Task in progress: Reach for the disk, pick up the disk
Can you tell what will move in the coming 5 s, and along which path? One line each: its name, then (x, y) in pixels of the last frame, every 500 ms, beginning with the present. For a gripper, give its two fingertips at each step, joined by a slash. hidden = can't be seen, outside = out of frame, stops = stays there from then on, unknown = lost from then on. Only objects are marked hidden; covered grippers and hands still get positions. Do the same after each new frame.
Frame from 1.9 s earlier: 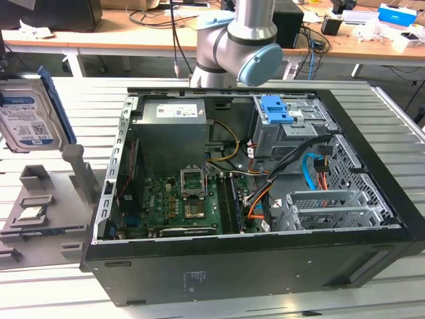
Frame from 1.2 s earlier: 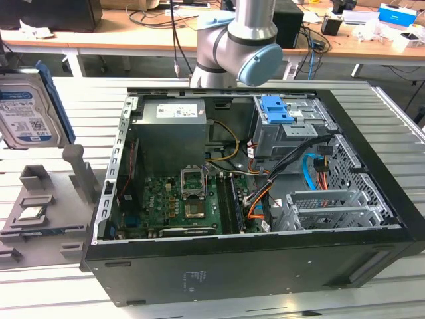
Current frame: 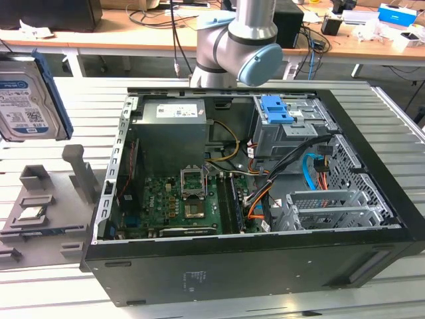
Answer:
hard disk in blue caddy: (22, 101) (21, 98) (18, 92) (15, 83) (11, 73) (7, 64) (7, 59) (10, 58) (12, 56) (15, 54) (26, 55)

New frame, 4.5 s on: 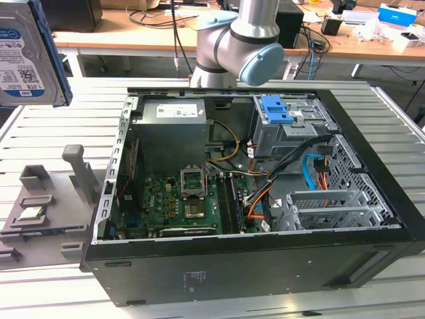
hard disk in blue caddy: (15, 54) (26, 55) (37, 55) (48, 55) (59, 55) (67, 55) (82, 56) (94, 56) (108, 56) (120, 56) (134, 56)
black robot gripper: outside outside outside outside (24, 41)/(31, 35) (34, 41)/(41, 35) (51, 42)/(57, 36) (63, 42)/(69, 36) (79, 42)/(84, 36) (93, 43)/(97, 37) (108, 43)/(112, 37)

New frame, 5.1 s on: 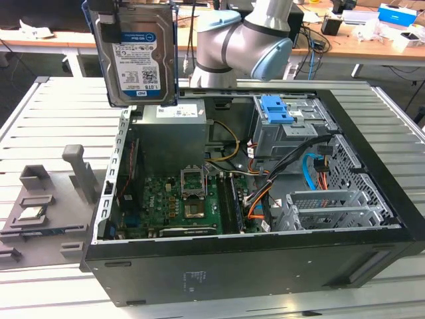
hard disk in blue caddy: (137, 56) (149, 56) (161, 56) (175, 57) (186, 57) (197, 57) (209, 57) (221, 58) (230, 58) (232, 58) (233, 59)
black robot gripper: (112, 43)/(115, 37) (125, 43)/(128, 37) (139, 43)/(141, 37) (153, 44)/(155, 38) (165, 44)/(167, 38) (177, 44)/(177, 38) (189, 44)/(189, 38) (203, 45)/(203, 39) (213, 45)/(213, 39) (216, 45)/(216, 39) (217, 46)/(217, 40)

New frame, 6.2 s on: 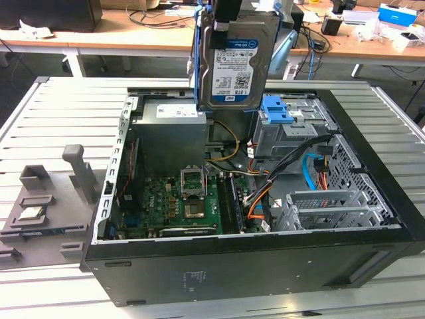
hard disk in blue caddy: (234, 62) (235, 62) (235, 63) (235, 64) (236, 65) (236, 67) (236, 68) (237, 69) (237, 71) (238, 74) (239, 76)
black robot gripper: (218, 49)/(217, 43) (218, 49)/(217, 43) (218, 50)/(218, 43) (218, 50)/(218, 44) (219, 52)/(218, 45) (219, 53)/(219, 47) (220, 54)/(219, 48) (220, 57)/(220, 50) (221, 59)/(220, 52) (221, 61)/(220, 54) (221, 64)/(220, 56)

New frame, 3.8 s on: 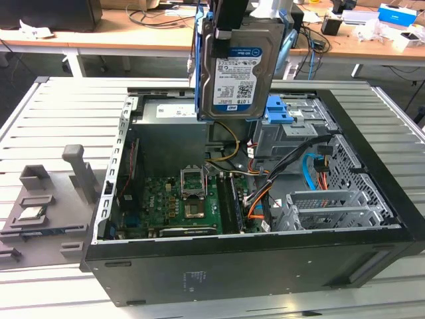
hard disk in blue caddy: (237, 70) (238, 73) (238, 75) (239, 78) (240, 80) (241, 83) (241, 85) (242, 88) (243, 90) (244, 92) (244, 94)
black robot gripper: (220, 58)/(220, 51) (221, 60)/(220, 53) (221, 63)/(220, 56) (221, 65)/(220, 58) (222, 68)/(221, 60) (222, 71)/(221, 63) (223, 73)/(222, 65) (224, 76)/(222, 68) (224, 78)/(223, 70) (225, 81)/(223, 72) (225, 83)/(224, 74)

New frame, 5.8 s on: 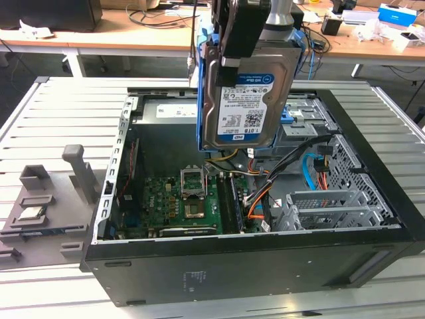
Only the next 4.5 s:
hard disk in blue caddy: (245, 97) (246, 99) (247, 101) (247, 104) (249, 107) (250, 110) (251, 114) (252, 118) (254, 123) (255, 128)
black robot gripper: (226, 86)/(224, 78) (226, 88)/(225, 80) (227, 91)/(225, 82) (227, 93)/(226, 84) (228, 97)/(227, 88) (229, 100)/(228, 91) (230, 104)/(229, 94) (231, 108)/(230, 98) (232, 114)/(231, 103) (233, 120)/(232, 109)

